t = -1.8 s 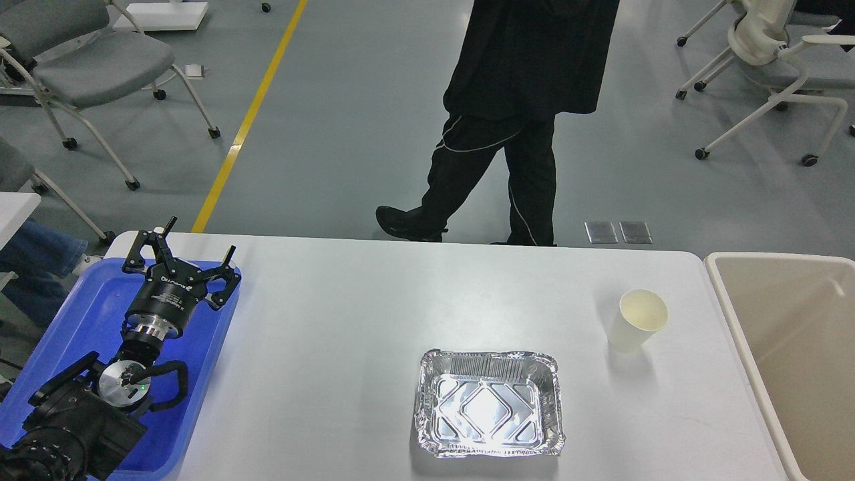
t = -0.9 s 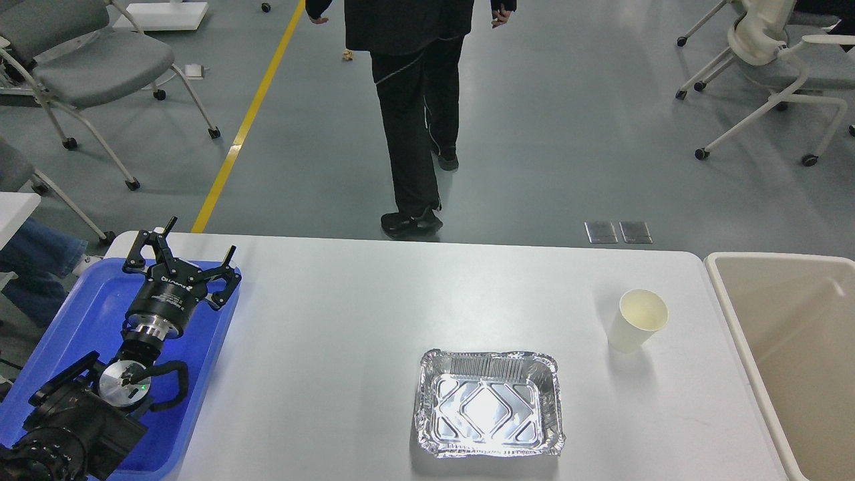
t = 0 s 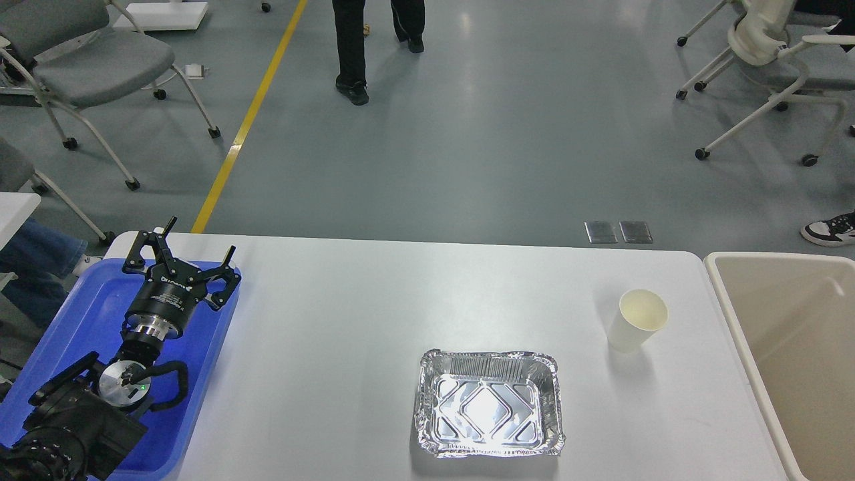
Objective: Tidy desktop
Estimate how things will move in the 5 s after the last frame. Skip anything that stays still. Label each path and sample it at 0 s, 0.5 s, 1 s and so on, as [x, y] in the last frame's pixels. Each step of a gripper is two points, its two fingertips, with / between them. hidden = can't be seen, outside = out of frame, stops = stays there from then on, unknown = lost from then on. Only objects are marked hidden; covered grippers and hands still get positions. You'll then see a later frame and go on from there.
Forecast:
robot's right gripper: outside outside outside outside outside outside [768, 118]/[743, 174] [753, 144]/[726, 197] [760, 132]/[714, 180] [755, 155]/[733, 205] [704, 204]/[733, 237]

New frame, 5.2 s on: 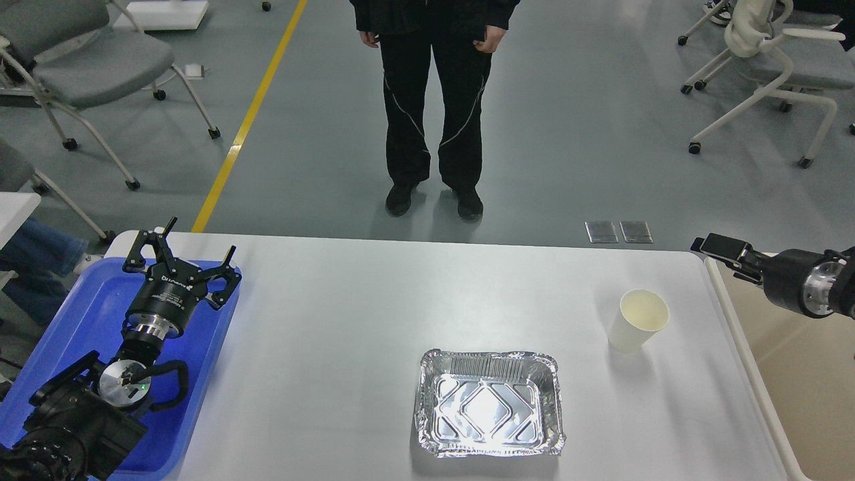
white paper cup: [637, 319] [637, 319] [637, 319] [646, 321] [639, 289] [676, 177] [732, 102] hidden hidden [844, 343] [796, 382]
robot's right gripper: [687, 226]/[724, 249] [634, 276]/[674, 287] [641, 298]/[660, 302] [648, 305]/[648, 305] [642, 277]/[642, 277] [680, 166]/[680, 166] [780, 75]/[780, 75] outside outside outside outside

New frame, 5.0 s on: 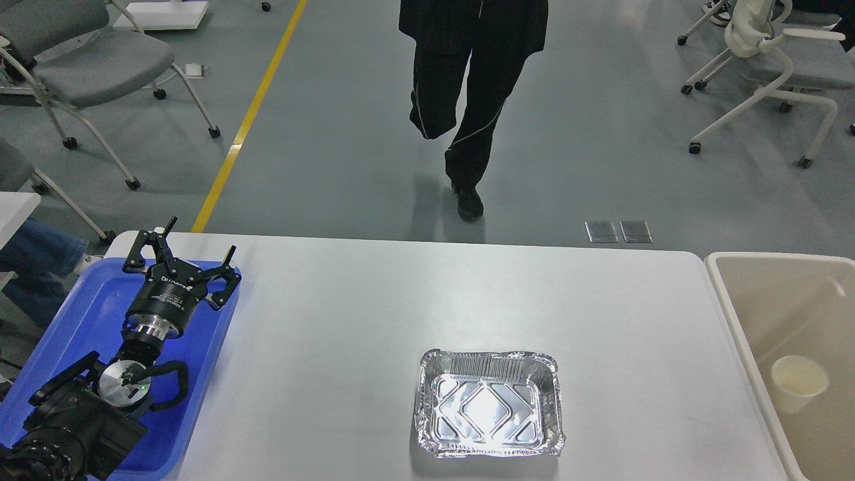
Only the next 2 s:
robot's right gripper: outside outside outside outside [815, 82]/[757, 131]

